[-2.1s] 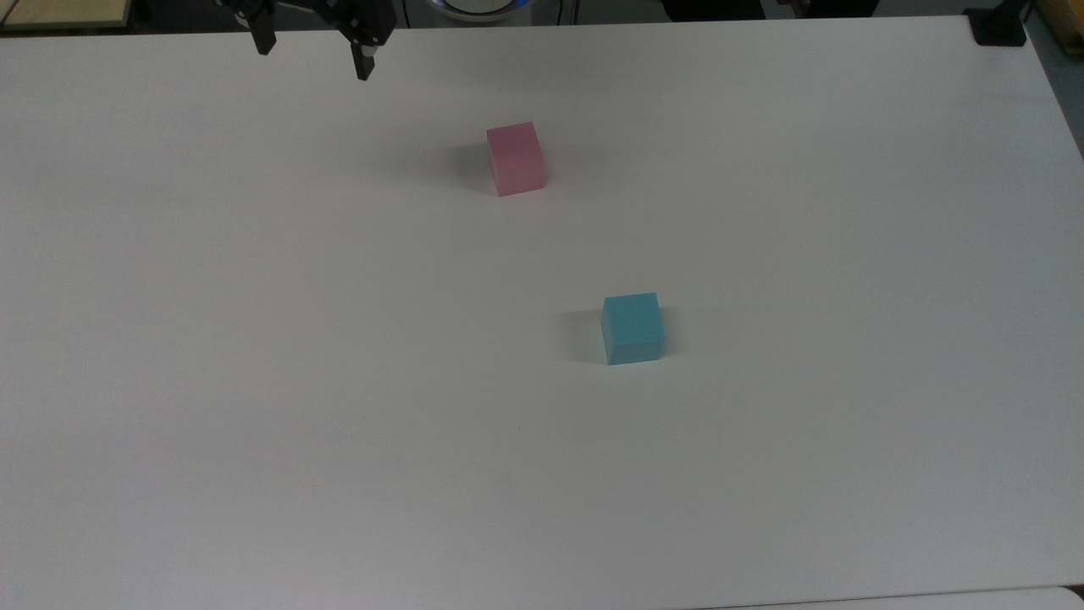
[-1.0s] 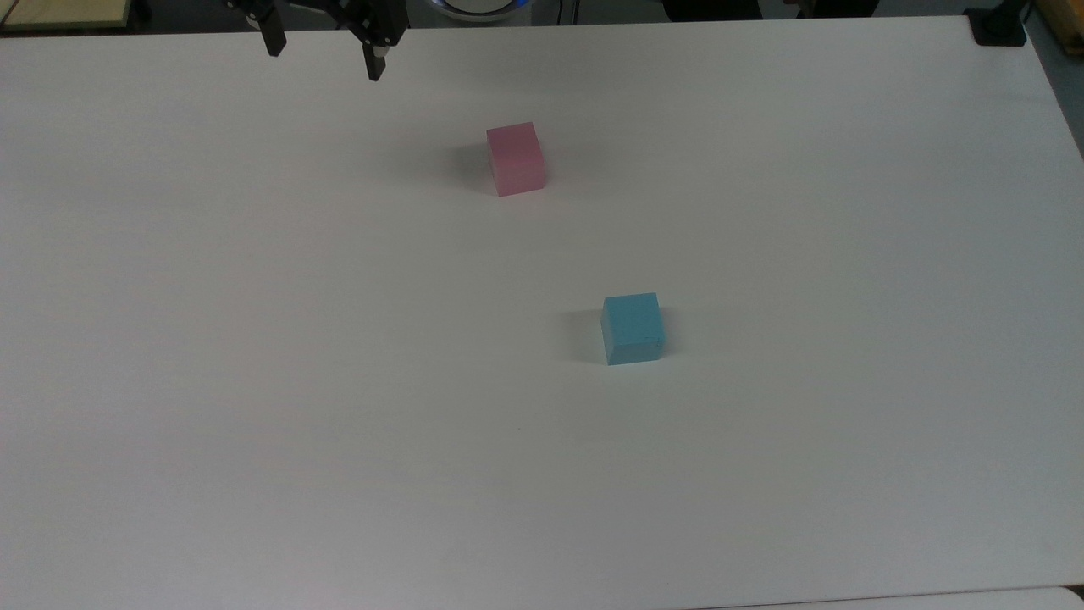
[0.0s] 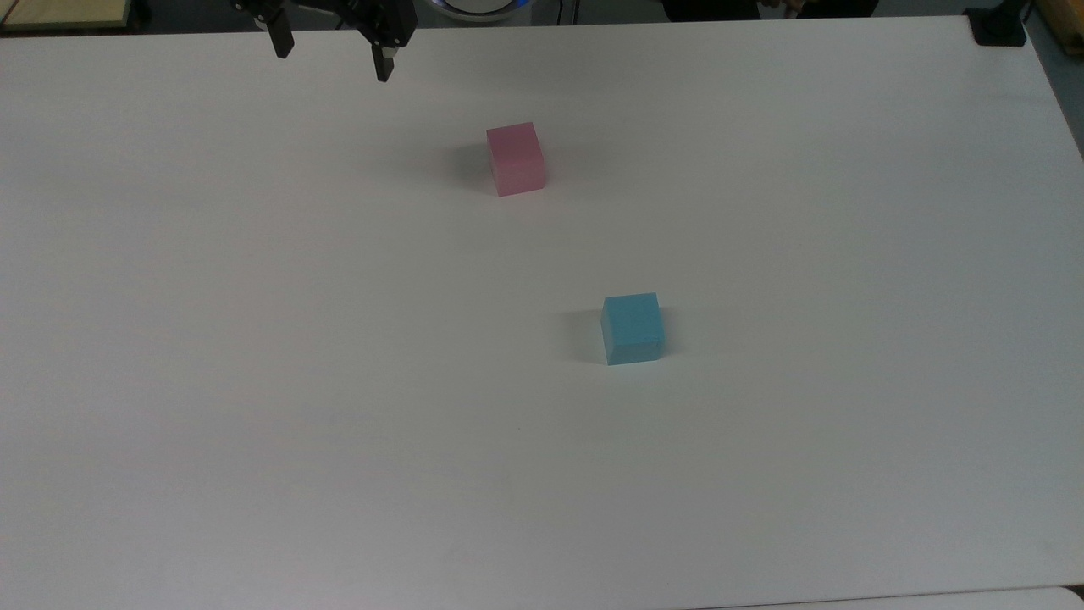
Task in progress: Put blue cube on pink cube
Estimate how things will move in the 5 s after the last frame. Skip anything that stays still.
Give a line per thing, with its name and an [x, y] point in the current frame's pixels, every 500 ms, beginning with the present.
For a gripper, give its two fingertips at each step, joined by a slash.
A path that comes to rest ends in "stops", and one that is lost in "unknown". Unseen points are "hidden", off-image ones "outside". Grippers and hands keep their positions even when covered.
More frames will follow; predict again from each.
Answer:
black robot gripper: [283, 56]/[383, 80] [288, 58]/[392, 78] [289, 57]/[393, 75] [305, 65]/[408, 80] [357, 107]/[459, 115] [411, 175]/[507, 177] [502, 229]/[594, 227] [538, 270]/[625, 272] [570, 293]/[654, 297] [597, 313]/[682, 318] [593, 324]/[671, 328]

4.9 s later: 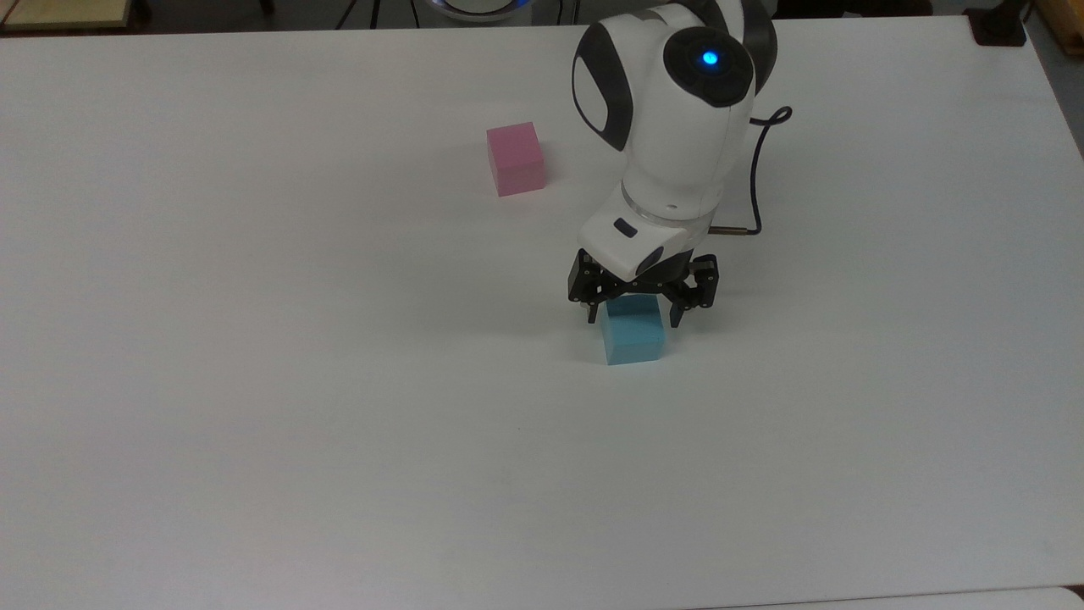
blue cube: [632, 329] [629, 325] [594, 282] [545, 150] [514, 68] [495, 59] [496, 93] [503, 101] [523, 114] [522, 120] [518, 125]
black robot gripper: [591, 322]/[674, 327] [597, 327]/[659, 329] [562, 281]/[626, 286] [511, 151]/[578, 152] [482, 72]/[547, 65] [466, 67]/[525, 50] [468, 102]/[523, 81] [473, 108]/[530, 95] [496, 120]/[549, 110] [495, 125]/[547, 115] [483, 124]/[549, 117]

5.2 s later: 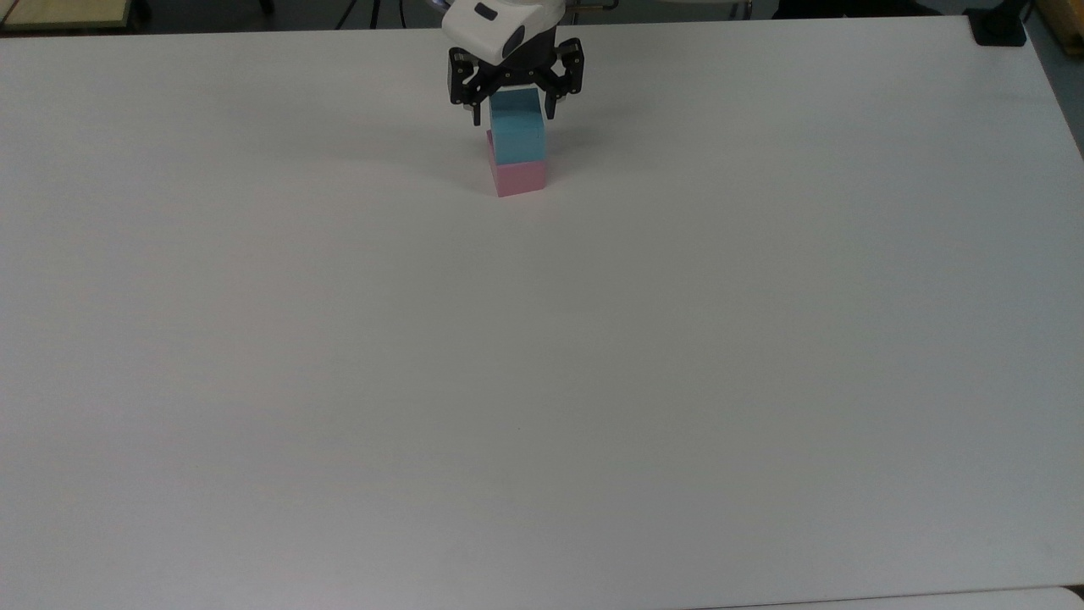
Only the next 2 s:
black robot gripper: [478, 124]/[550, 119] [444, 98]/[527, 98] outside [239, 22]/[350, 39] [220, 24]/[332, 42]

